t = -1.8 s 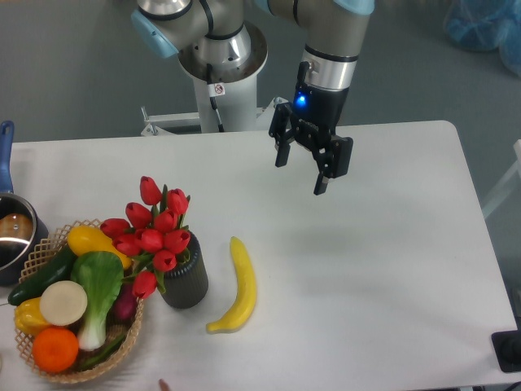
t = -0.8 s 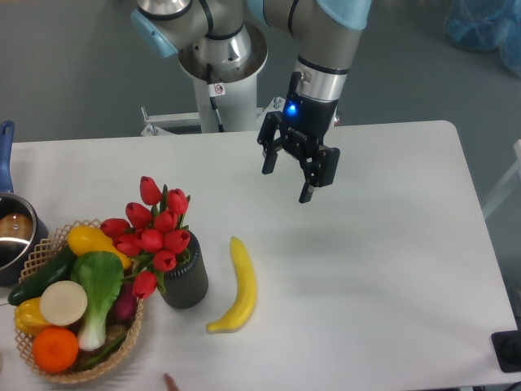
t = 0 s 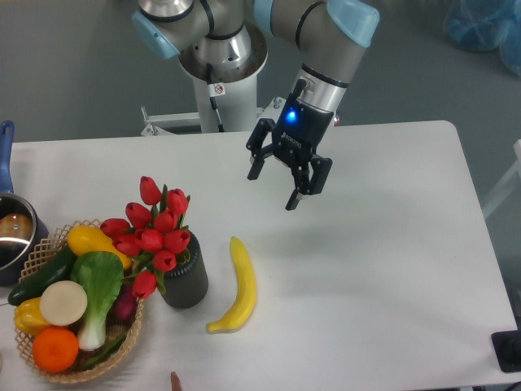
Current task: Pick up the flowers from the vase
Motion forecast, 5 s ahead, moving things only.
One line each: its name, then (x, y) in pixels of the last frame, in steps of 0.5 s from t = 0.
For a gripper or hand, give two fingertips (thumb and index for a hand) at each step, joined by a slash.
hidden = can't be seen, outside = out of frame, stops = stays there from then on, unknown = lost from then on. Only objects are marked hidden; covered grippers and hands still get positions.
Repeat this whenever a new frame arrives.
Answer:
human hand: (159, 389)/(174, 374) (159, 389)/(174, 374) (158, 389)/(169, 375) (156, 389)/(165, 375) (160, 389)/(174, 373) (163, 389)/(177, 372) (167, 389)/(182, 366) (157, 389)/(166, 374) (145, 389)/(147, 388) (140, 389)/(142, 384) (145, 389)/(151, 382)
gripper: (289, 207)/(253, 180) (278, 219)/(243, 190) (242, 235)/(207, 199) (219, 248)/(187, 209) (209, 245)/(177, 205) (204, 243)/(171, 201) (197, 256)/(166, 213) (198, 256)/(168, 213) (193, 255)/(163, 212) (191, 253)/(163, 211) (179, 268)/(153, 224)

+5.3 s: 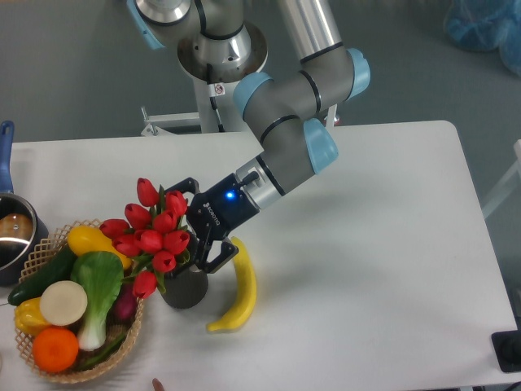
red tulip bouquet: (152, 238) (151, 238) (149, 240) (147, 241) (147, 240) (144, 231) (139, 216) (130, 193) (128, 176) (132, 157) (134, 128)
human hand: (148, 389)/(155, 380) (148, 389)/(155, 380) (144, 389)/(150, 378) (142, 389)/(148, 375) (145, 389)/(153, 373) (148, 389)/(157, 372) (148, 389)/(156, 373) (151, 389)/(160, 369) stops
gripper: (175, 273)/(150, 228) (169, 275)/(145, 230) (161, 274)/(141, 234) (157, 271)/(141, 240) (158, 269)/(144, 242) (158, 266)/(144, 239) (149, 249)/(134, 222) (134, 229)/(118, 200) (132, 223)/(116, 193) (141, 200)/(120, 168) (133, 173)/(111, 139)

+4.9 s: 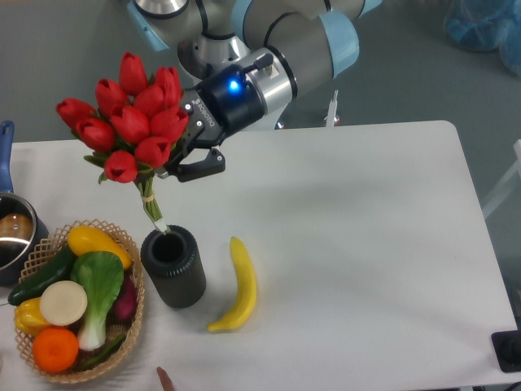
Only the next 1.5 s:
red tulip bouquet: (130, 128) (165, 130) (242, 149) (265, 151)
gripper: (134, 175)/(112, 141) (164, 178)/(139, 144) (246, 197)/(217, 167) (265, 197)/(236, 169)

